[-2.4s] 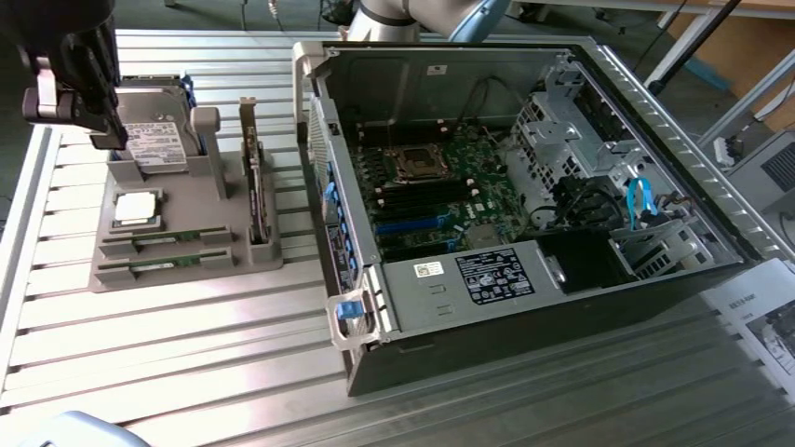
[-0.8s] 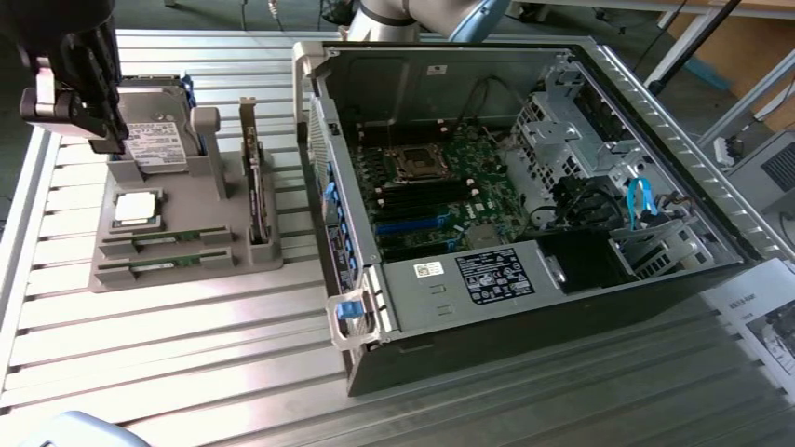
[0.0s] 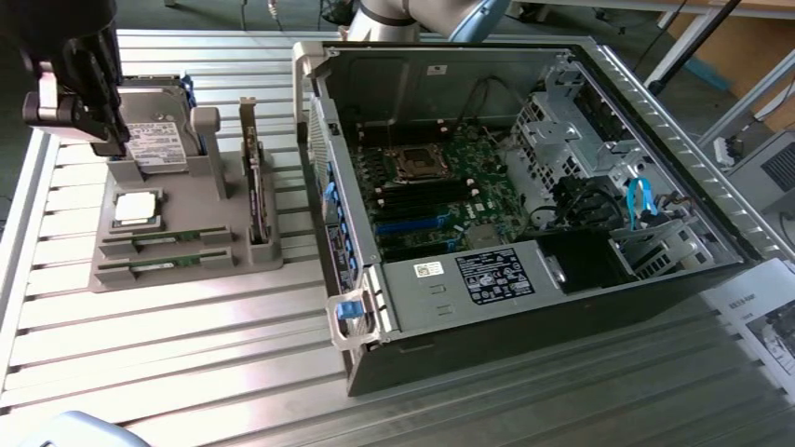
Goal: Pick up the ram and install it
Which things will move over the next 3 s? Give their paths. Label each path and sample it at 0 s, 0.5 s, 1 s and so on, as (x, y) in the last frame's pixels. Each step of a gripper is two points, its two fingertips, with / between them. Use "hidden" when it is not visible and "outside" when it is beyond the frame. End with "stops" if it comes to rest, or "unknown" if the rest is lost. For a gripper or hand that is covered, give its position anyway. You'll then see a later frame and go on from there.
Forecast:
black robot gripper: (109, 153)/(113, 147) (114, 161)/(118, 155) (117, 167)/(121, 161) (122, 174)/(125, 168) (125, 180)/(129, 174) (128, 186)/(132, 180) (130, 191)/(134, 185)

